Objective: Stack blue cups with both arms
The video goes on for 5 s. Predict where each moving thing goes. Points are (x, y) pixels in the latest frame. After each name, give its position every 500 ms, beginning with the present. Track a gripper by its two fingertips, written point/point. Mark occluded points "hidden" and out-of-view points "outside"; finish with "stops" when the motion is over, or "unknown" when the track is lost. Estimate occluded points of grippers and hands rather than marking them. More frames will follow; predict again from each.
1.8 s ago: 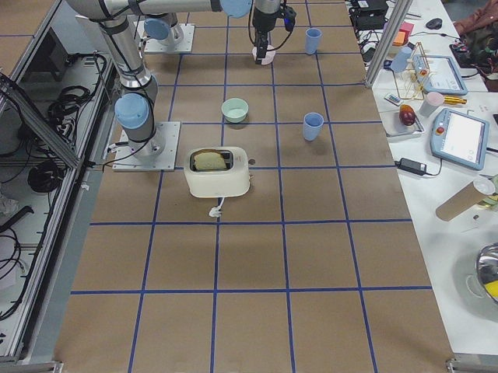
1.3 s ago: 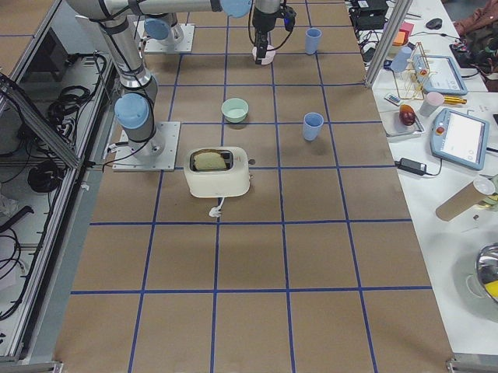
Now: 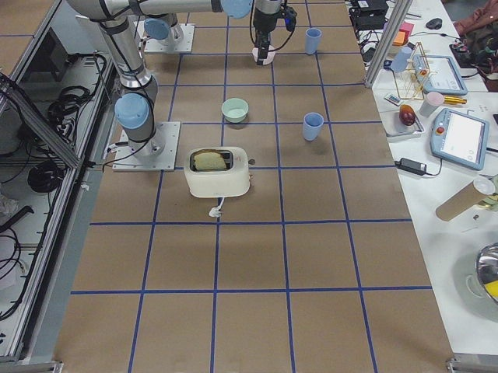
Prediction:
blue cup: (313, 41) (313, 41) (313, 41) (313, 41) (313, 41) (313, 41) hidden hidden (311, 41) (309, 44) (304, 48)
right gripper: (260, 64)/(261, 59) (261, 65)/(262, 60) (262, 67)/(264, 61) (263, 68)/(265, 63) (266, 69)/(268, 64) (277, 75)/(278, 69) (302, 99)/(302, 93) (316, 117)/(316, 110) (319, 128)/(318, 121) (318, 134)/(317, 128) (313, 138)/(313, 131)
left gripper: outside outside outside outside outside outside outside (315, 32)/(315, 27) (316, 39)/(316, 34) (314, 45)/(314, 40) (309, 49)/(309, 44)

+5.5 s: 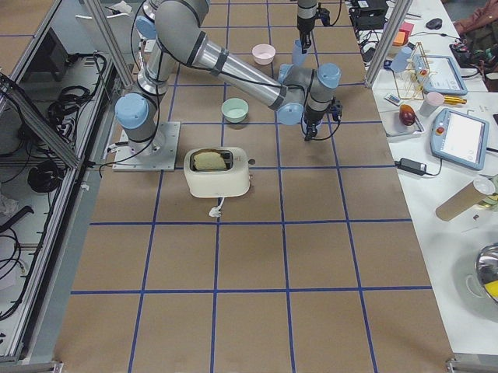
blue cup: (309, 127) (304, 127) (306, 119) (308, 107) (300, 82) (293, 57) (289, 48) (287, 50) (286, 53) (287, 58) (288, 64)
blue cup: (300, 53) (289, 67) (288, 71) stops
right gripper: (307, 141)/(308, 134) (305, 135)/(305, 130) (309, 127)/(309, 122) (311, 115)/(312, 111) (303, 91)/(304, 86) (295, 66)/(296, 61) (290, 57)/(291, 52) (287, 57)/(288, 53) (285, 58)/(286, 54) stops
left gripper: (304, 53)/(304, 48) (295, 64)/(295, 59) (292, 64)/(292, 59) (291, 62)/(291, 57) outside outside outside outside outside outside outside

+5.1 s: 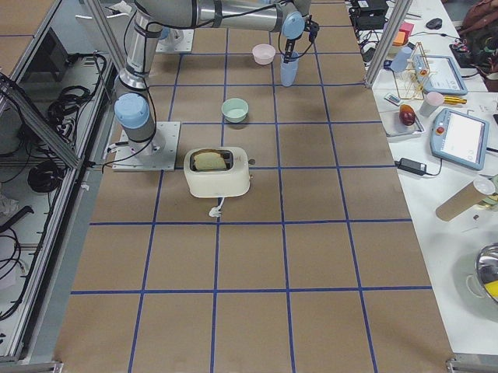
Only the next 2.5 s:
right gripper: (286, 62)/(287, 58) (287, 64)/(287, 59) (287, 66)/(288, 60) (282, 65)/(284, 59) (274, 63)/(276, 58) (271, 64)/(272, 59)

